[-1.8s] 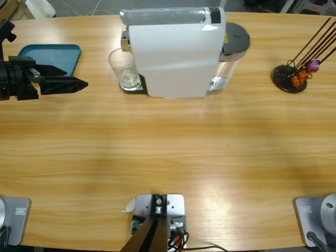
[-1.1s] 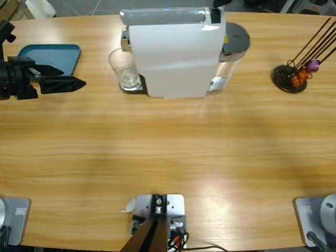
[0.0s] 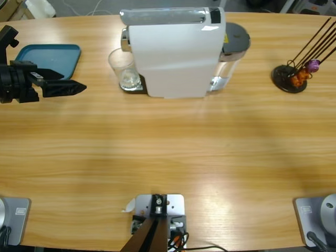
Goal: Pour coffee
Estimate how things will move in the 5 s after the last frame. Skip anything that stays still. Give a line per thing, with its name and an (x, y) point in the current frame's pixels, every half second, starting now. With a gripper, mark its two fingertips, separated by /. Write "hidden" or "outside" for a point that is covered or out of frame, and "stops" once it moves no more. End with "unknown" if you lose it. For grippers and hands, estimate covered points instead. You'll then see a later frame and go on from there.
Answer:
left black gripper: (87, 87)/(65, 76) (85, 96)/(63, 82) (83, 105)/(62, 88) (83, 99)/(61, 80) (84, 88)/(60, 68) (86, 83)/(60, 62) (83, 82)/(57, 61) (82, 85)/(57, 62) (81, 87)/(56, 63) (80, 89)/(55, 62) (82, 92)/(58, 63)
right black gripper: outside outside (232, 82)/(261, 61) (241, 87)/(271, 63) (253, 93)/(284, 65) (258, 95)/(290, 65) (259, 86)/(292, 57) (257, 82)/(291, 53) (255, 84)/(288, 54) (255, 87)/(288, 57) (255, 90)/(288, 60)

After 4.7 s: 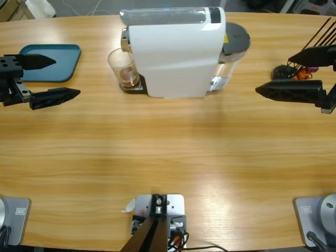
clear glass cup: (124, 69) (124, 69) (124, 69) (124, 69) (124, 69) (124, 69) (124, 69) (124, 69) (112, 64) (80, 54) (47, 43)
left black gripper: (81, 91)/(56, 62) (82, 92)/(58, 63) (82, 92)/(58, 63) (88, 91)/(65, 62) (103, 86)/(85, 58) (119, 75)/(103, 48) (129, 73)/(114, 48) (135, 71)/(120, 47) (124, 65)/(109, 43) (91, 50)/(77, 34) (59, 35)/(45, 26)
right black gripper: (255, 89)/(288, 59) (255, 90)/(288, 60) (255, 90)/(288, 60) (252, 93)/(284, 63) (243, 99)/(274, 70) (231, 101)/(261, 74) (226, 103)/(255, 76) (222, 106)/(251, 79) (220, 105)/(249, 78) (218, 101)/(247, 74) (216, 97)/(245, 70)

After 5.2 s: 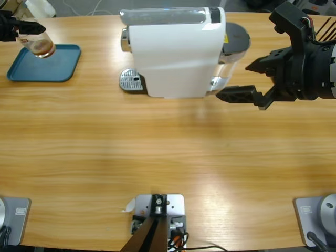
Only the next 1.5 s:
clear glass cup: (35, 38) (37, 48) (38, 55) (38, 55)
left black gripper: (46, 29)/(33, 22) (48, 42)/(34, 34) (50, 52)/(36, 44) outside
right black gripper: (215, 95)/(245, 68) (216, 97)/(245, 70) (219, 98)/(249, 70) (229, 93)/(260, 64)

